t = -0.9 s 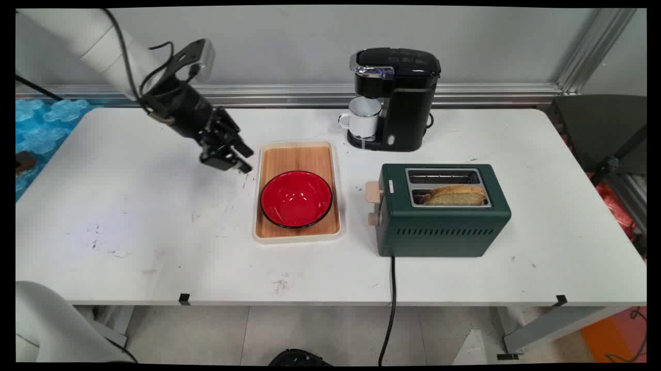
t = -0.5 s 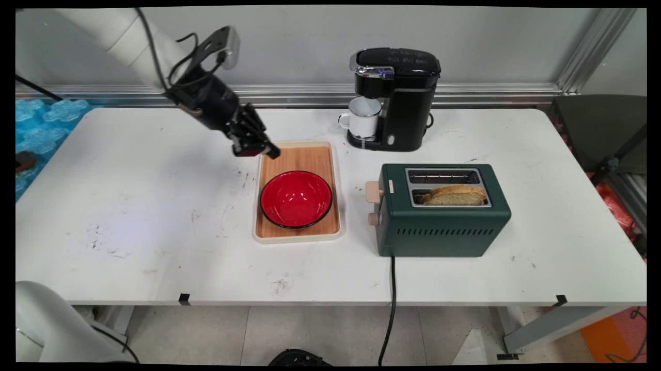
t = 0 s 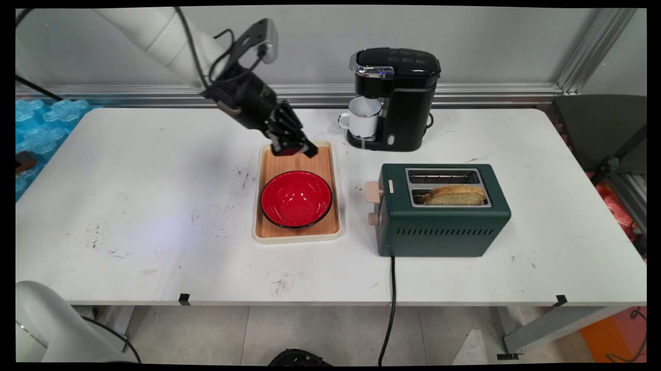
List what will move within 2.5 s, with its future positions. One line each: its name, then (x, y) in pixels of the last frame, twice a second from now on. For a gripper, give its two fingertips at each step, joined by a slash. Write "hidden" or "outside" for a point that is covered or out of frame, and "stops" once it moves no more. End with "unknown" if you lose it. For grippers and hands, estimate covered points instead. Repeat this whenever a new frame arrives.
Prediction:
black robot gripper: (311, 156)/(315, 150) (344, 162)/(349, 157) (359, 173)/(364, 168) (372, 184)/(377, 180) (375, 194)/(380, 189) (374, 201)/(379, 195)

